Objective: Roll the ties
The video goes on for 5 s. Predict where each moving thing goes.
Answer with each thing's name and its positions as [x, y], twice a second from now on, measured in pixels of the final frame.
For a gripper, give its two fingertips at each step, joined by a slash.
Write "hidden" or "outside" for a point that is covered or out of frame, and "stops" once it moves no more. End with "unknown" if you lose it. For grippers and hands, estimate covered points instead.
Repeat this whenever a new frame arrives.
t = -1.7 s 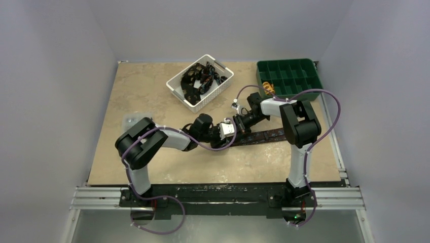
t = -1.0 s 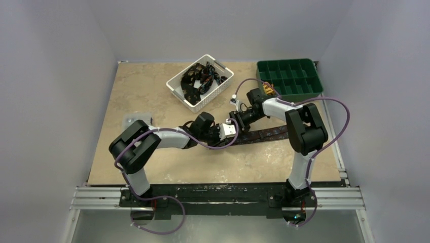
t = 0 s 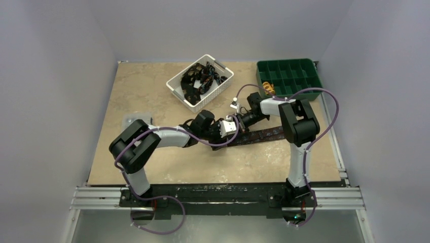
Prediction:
robot's left gripper: [224, 134]/[227, 145] [227, 134]/[230, 145] [227, 139]/[228, 145] [223, 140]/[224, 145] [222, 138]/[224, 147] [225, 135]/[228, 147] [225, 139]/[227, 145] [221, 140]/[222, 146] stops
robot's right gripper: [229, 140]/[229, 140] [231, 140]/[232, 140] [232, 140]/[234, 141] [226, 139]/[230, 139] [227, 141]/[228, 141] [230, 142]/[231, 142] [230, 142]/[233, 142] [228, 139]/[231, 139] [255, 124]/[258, 124] [279, 117]/[284, 117] [278, 122]/[284, 122]

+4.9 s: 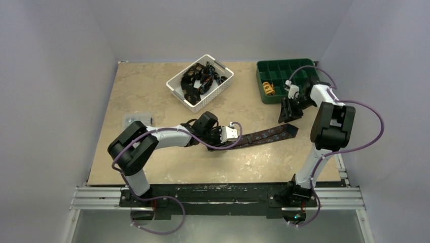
robot's right gripper: [279, 122]/[284, 122] [277, 125]/[284, 125] [280, 128]/[283, 128] [280, 128]/[284, 128] [280, 129]/[281, 129] [285, 127]/[286, 127] [286, 135]/[287, 135] [287, 136]/[289, 136] [273, 119]/[279, 119] [238, 134]/[242, 135] [228, 137]/[232, 137]

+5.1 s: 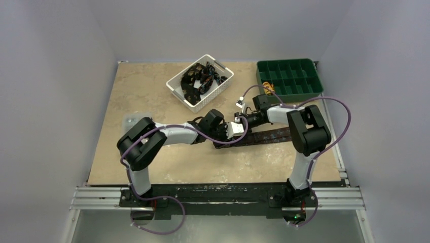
robot's right gripper: [227, 138]/[231, 139] [229, 140]/[230, 140] [231, 142]/[232, 142] [233, 142]/[234, 142] [234, 132]/[238, 132] [238, 140]/[241, 141] [237, 140]/[240, 141] [233, 134]/[238, 136] [226, 136]/[231, 138] [226, 139]/[227, 139] [231, 141]/[232, 141]

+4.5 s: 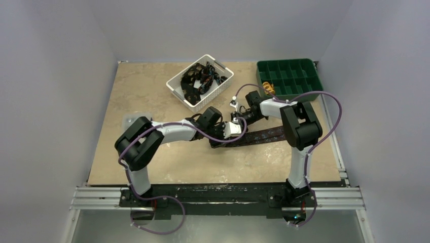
robot's right gripper: [226, 139]/[227, 139] [231, 141]/[232, 141] [234, 142]/[234, 142] [227, 136]/[229, 136] [229, 132]/[233, 132] [225, 138]/[229, 139] [227, 140]/[227, 140] [232, 143]/[233, 143] [233, 143]/[234, 143] [239, 139]/[242, 139] [242, 140]/[244, 141]

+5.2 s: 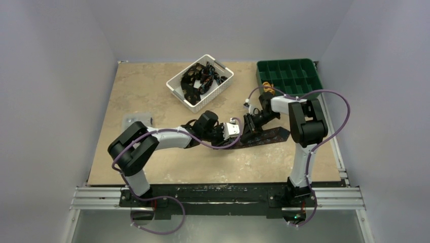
robot's right gripper: [242, 140]/[243, 141] [239, 139]/[243, 140] [230, 138]/[234, 139] [229, 142]/[232, 143] [229, 140]/[234, 141] [230, 141]/[230, 141] [235, 142]/[235, 142] [236, 142]/[236, 142] [233, 139]/[237, 139] [230, 135]/[234, 136] [229, 139]/[230, 139]

